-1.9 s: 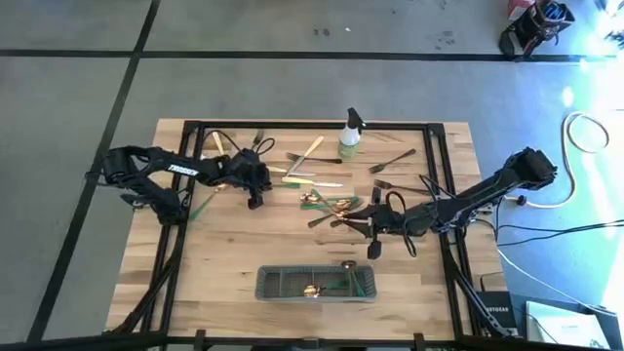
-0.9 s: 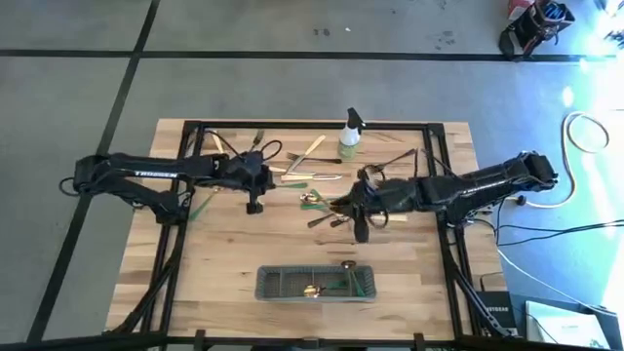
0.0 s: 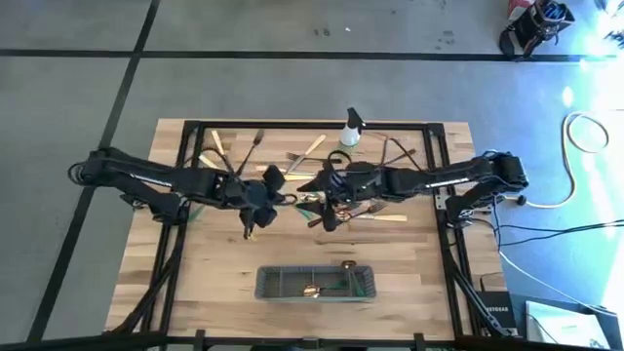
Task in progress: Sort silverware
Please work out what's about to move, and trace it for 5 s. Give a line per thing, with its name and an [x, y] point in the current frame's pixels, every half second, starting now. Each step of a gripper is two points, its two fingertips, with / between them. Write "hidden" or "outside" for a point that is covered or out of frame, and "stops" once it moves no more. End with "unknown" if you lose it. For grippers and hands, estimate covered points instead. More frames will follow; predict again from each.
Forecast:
green-handled gold spoon: [292, 202] [289, 205] [290, 206] [290, 206] [293, 206] [306, 211] [324, 217] [343, 223] [355, 247] [362, 262] [357, 274]
left gripper: [286, 200]/[286, 196] [287, 204]/[285, 200] [289, 206]/[287, 202] [291, 206]/[289, 201] [293, 206]/[293, 198] [292, 204]/[292, 194] [287, 202]/[287, 189] [283, 200]/[282, 184] [287, 194]/[287, 178] [291, 189]/[291, 173] [292, 185]/[292, 170]
right gripper: [294, 205]/[296, 189] [288, 212]/[290, 200] [288, 210]/[290, 202] [289, 208]/[290, 204] [289, 208]/[290, 205] [300, 213]/[301, 209] [318, 221]/[319, 217] [336, 228]/[337, 224] [348, 251]/[349, 248] [353, 264]/[354, 260] [352, 277]/[353, 273]

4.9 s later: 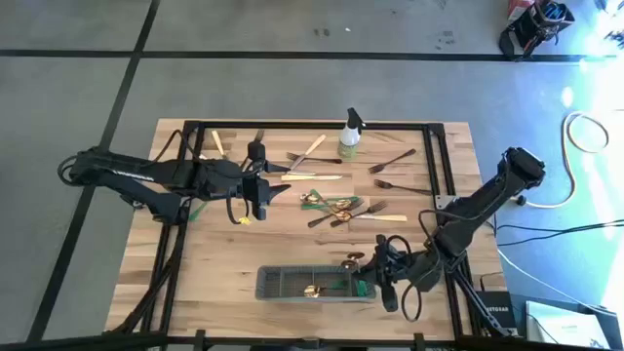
left gripper: [292, 185]/[292, 170] [292, 186]/[292, 171] [292, 191]/[292, 175] [292, 191]/[292, 175] [292, 191]/[292, 175] [292, 191]/[292, 175] [288, 186]/[288, 172] [257, 175]/[261, 161] [235, 188]/[233, 175] [216, 198]/[210, 189] [215, 200]/[210, 195]
right gripper: [352, 276]/[353, 272] [351, 279]/[352, 275] [352, 277]/[353, 273] [352, 277]/[353, 273] [350, 278]/[351, 271] [351, 279]/[353, 270] [361, 275]/[363, 268] [363, 267]/[364, 260] stops

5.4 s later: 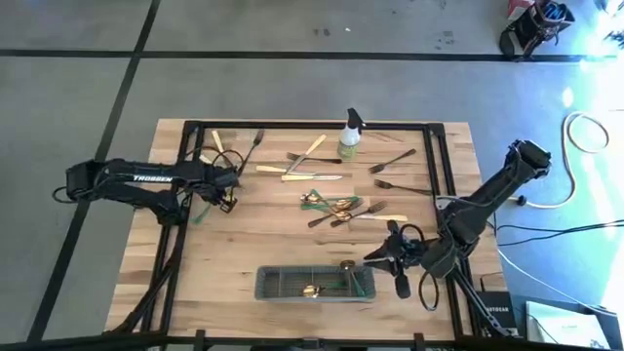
green-handled gold spoon: [212, 203] [241, 195] [270, 188] [287, 187] [301, 196] [316, 205] [321, 207] [326, 206] [331, 206] [346, 231] [356, 260]
left gripper: [215, 202]/[212, 198] [244, 196]/[242, 192] [273, 191]/[273, 186] [289, 189]/[290, 185] [304, 200]/[304, 196] [318, 210]/[319, 206] [320, 213]/[321, 208] [319, 218]/[322, 209] [318, 222]/[323, 210] [319, 218]/[323, 201] [321, 213]/[324, 193]
right gripper: [363, 264]/[364, 257] [357, 236]/[358, 230] [351, 209]/[353, 202] [337, 198]/[338, 191] [329, 205]/[333, 195] [320, 212]/[327, 199] [319, 211]/[325, 202] [322, 209]/[326, 202] [326, 206]/[327, 202] [341, 233]/[342, 229] [351, 264]/[352, 260]

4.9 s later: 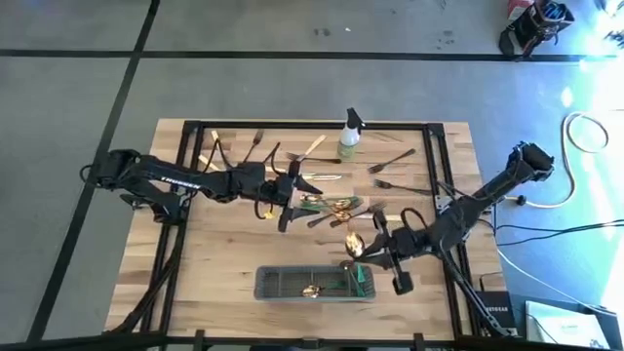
green-handled gold spoon: [358, 257] [354, 267] [354, 273] [354, 275] stops
right gripper: [353, 261]/[354, 257] [350, 270]/[351, 266] [351, 276]/[352, 272] [352, 279]/[352, 271] [354, 281]/[351, 271] [355, 284]/[351, 270] [361, 272]/[356, 261] [361, 273]/[356, 263] [352, 278]/[347, 266] [347, 281]/[342, 268] [345, 282]/[340, 269]

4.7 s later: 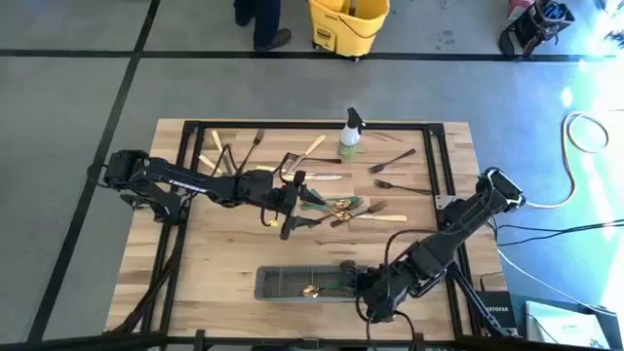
green-handled gold spoon: [353, 278] [352, 279] [350, 281] [350, 283] [350, 289] [352, 291] stops
green-handled gold spoon: [354, 278] [353, 279] [351, 281] [351, 283] [351, 286] [352, 288] [353, 292] stops
left gripper: [322, 222]/[327, 204] [322, 222]/[327, 204] [322, 222]/[327, 204] [320, 224]/[325, 206] [319, 225]/[324, 208] [319, 225]/[324, 208] [319, 225]/[324, 208] [319, 225]/[324, 208] [319, 225]/[324, 208] [318, 220]/[321, 203] [312, 206]/[316, 191]
right gripper: [347, 283]/[342, 269] [344, 281]/[339, 269] [345, 279]/[341, 268] [344, 271]/[340, 261] [345, 267]/[341, 259] [349, 272]/[344, 265] [351, 279]/[345, 273] [353, 282]/[347, 275] [355, 284]/[349, 277] [368, 255]/[363, 244] [367, 231]/[367, 222]

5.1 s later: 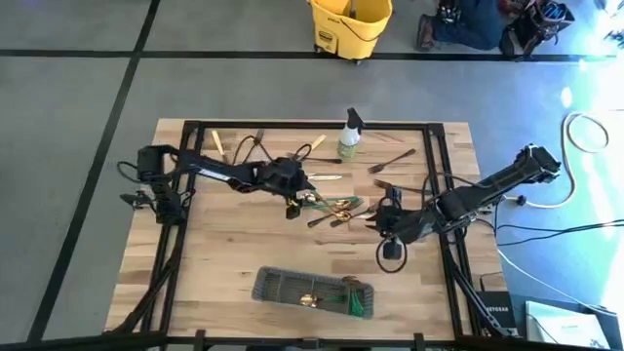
green-handled gold spoon: [329, 198] [329, 198] [329, 198] [329, 198] [329, 197] [330, 197] [329, 196] [328, 196] [326, 194] [321, 193] [315, 202]
left gripper: [311, 203]/[315, 188] [313, 198]/[318, 183] [319, 200]/[323, 186] [320, 202]/[324, 191] [321, 201]/[323, 193] [322, 200]/[323, 195] [322, 200]/[323, 195] [320, 199]/[321, 194] [318, 197]/[319, 192] [316, 196]/[318, 191] [318, 206]/[320, 202]
right gripper: [366, 227]/[367, 218] [360, 221]/[361, 214] [359, 220]/[360, 212] [358, 216]/[360, 208] [357, 216]/[359, 210] [357, 216]/[359, 211] [356, 216]/[358, 211] [355, 216]/[357, 211] [351, 208]/[353, 202] [344, 189]/[346, 184] [340, 175]/[342, 170]

